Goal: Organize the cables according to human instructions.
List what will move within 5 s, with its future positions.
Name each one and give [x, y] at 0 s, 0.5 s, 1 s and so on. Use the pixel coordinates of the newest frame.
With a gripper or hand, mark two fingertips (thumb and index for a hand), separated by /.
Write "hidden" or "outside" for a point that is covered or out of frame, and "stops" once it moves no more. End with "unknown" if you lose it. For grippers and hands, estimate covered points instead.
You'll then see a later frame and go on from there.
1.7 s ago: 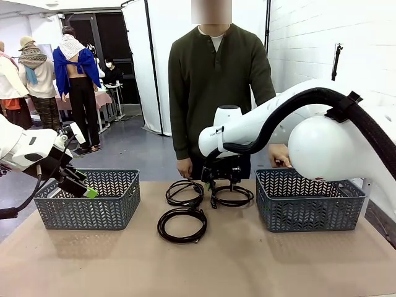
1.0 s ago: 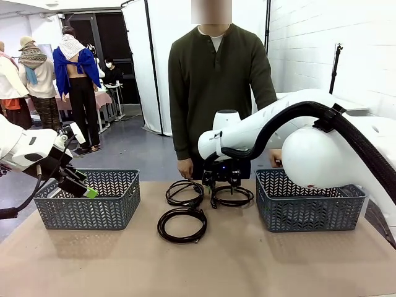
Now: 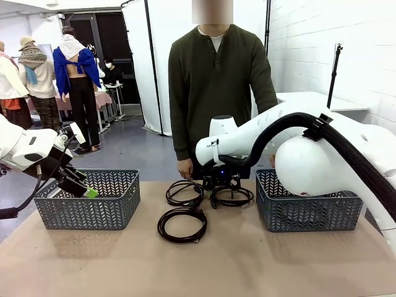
coiled black power cable: [232, 196] [233, 196] [235, 196] [234, 192] [224, 177] [225, 164] [233, 160] [239, 158] [242, 157] [269, 151] [284, 153]
hand on the right: [275, 166]/[291, 168] [275, 166]/[291, 168] [275, 166]/[291, 168] [275, 166]/[291, 168] [275, 166]/[291, 168] [268, 163]/[279, 167] [260, 166]/[267, 170] [253, 170]/[257, 174] stops
robot's right gripper: [231, 198]/[210, 197] [226, 196]/[211, 195] [218, 195]/[214, 195] [216, 192]/[212, 192] [209, 176]/[205, 176] [211, 168]/[208, 169] [230, 163]/[228, 164] [233, 164]/[231, 165] [233, 163]/[232, 165] [264, 156]/[263, 157] [291, 160]/[291, 162]

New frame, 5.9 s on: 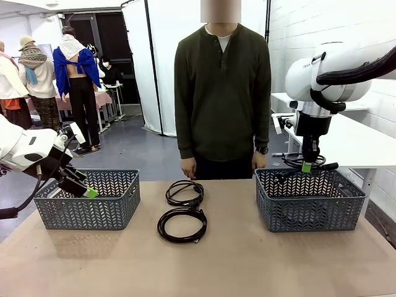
coiled black power cable: [304, 162] [305, 175] [307, 202] [306, 207] stops
robot's right gripper: [305, 170]/[305, 172] [305, 174]/[305, 176] [305, 171]/[306, 177] [304, 165]/[306, 176] [303, 165]/[304, 177] [304, 165]/[305, 176] [304, 165]/[305, 176] [300, 159]/[297, 169] [284, 148]/[274, 155] [274, 162]/[263, 173] [269, 170]/[258, 182]

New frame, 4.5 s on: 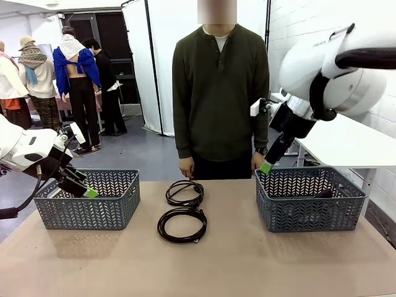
hand on the left: [192, 172]/[191, 178] [192, 172]/[191, 178] [192, 173]/[191, 178] [190, 173]/[188, 179] [183, 174]/[181, 180] [174, 176]/[172, 180] [174, 176]/[172, 180] [181, 175]/[179, 180] [188, 174]/[186, 180] [191, 174]/[190, 179] [192, 174]/[190, 179]
hand on the right: [253, 170]/[257, 174] [253, 170]/[257, 174] [253, 170]/[257, 174] [265, 166]/[279, 170] [273, 164]/[293, 168] [273, 165]/[294, 168] [273, 165]/[294, 168] stops
robot's right gripper: [274, 162]/[263, 173] [269, 170]/[258, 182] [271, 168]/[259, 181] [271, 169]/[259, 181] [271, 169]/[259, 181] [271, 169]/[259, 181] [271, 169]/[259, 181] [268, 170]/[256, 182] [251, 177]/[229, 184] [231, 188]/[205, 191] [227, 199]/[201, 202]

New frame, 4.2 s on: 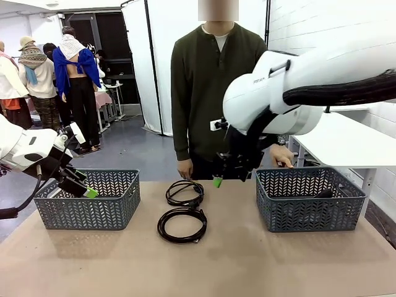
robot's right gripper: [241, 180]/[217, 185] [228, 194]/[202, 197] [227, 199]/[201, 202] [227, 199]/[201, 202] [226, 204]/[198, 204] [220, 211]/[192, 212] [219, 218]/[192, 219] [219, 218]/[192, 219] [221, 219]/[194, 219] [222, 220]/[196, 220] [223, 220]/[197, 220]

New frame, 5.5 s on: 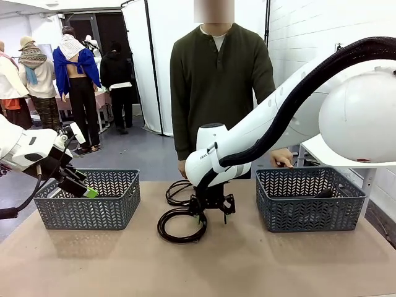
round black cable coil: [182, 225] [182, 225] [183, 225] [186, 225] [189, 225] [184, 214] [201, 202] [226, 192] [226, 192] [236, 186] [276, 170]
hand on the right: [276, 166]/[293, 168] [276, 166]/[293, 168] [276, 166]/[293, 168] [276, 166]/[293, 168] [276, 166]/[293, 168] [275, 166]/[293, 168] [275, 166]/[293, 168] [275, 166]/[293, 168] [260, 165]/[267, 168] [252, 169]/[256, 173] [252, 171]/[257, 175]
robot's right gripper: [224, 223]/[199, 223] [226, 225]/[201, 225] [226, 226]/[203, 227] [215, 226]/[205, 226] [213, 226]/[209, 226] [209, 215]/[206, 216] [216, 192]/[213, 193] [233, 179]/[232, 180] [233, 179]/[232, 180] [240, 174]/[239, 176] [272, 159]/[272, 160]

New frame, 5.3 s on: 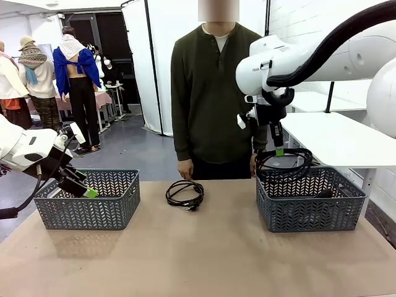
round black cable coil: [283, 166] [288, 168] [292, 170] [294, 172] [294, 175] [294, 180] stops
robot's right gripper: [280, 154]/[280, 155] [287, 155]/[287, 157] [287, 159]/[287, 161] [289, 159]/[290, 160] [290, 161]/[290, 162] [288, 159]/[289, 163] [287, 153]/[290, 161] [285, 153]/[288, 162] [287, 153]/[289, 161] [287, 153]/[289, 161] [283, 141]/[282, 149]

